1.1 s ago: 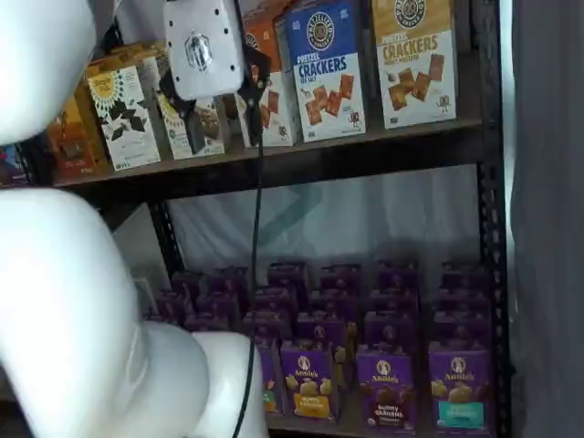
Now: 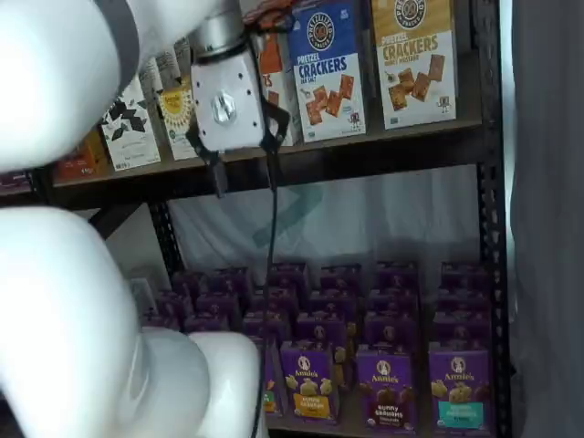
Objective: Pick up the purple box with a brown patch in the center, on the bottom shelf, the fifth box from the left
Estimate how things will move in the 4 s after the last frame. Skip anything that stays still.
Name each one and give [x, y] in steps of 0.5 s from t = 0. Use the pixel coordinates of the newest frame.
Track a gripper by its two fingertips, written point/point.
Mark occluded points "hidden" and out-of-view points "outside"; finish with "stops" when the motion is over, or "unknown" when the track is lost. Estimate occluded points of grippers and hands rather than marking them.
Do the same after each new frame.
gripper: [224, 188]/[273, 182] [246, 238]/[293, 235] [270, 281]/[314, 280] [291, 320]/[333, 319] [307, 350]/[346, 351] [311, 360]/[348, 361] [323, 362]/[359, 364] [344, 355]/[379, 356] [357, 344]/[391, 344]

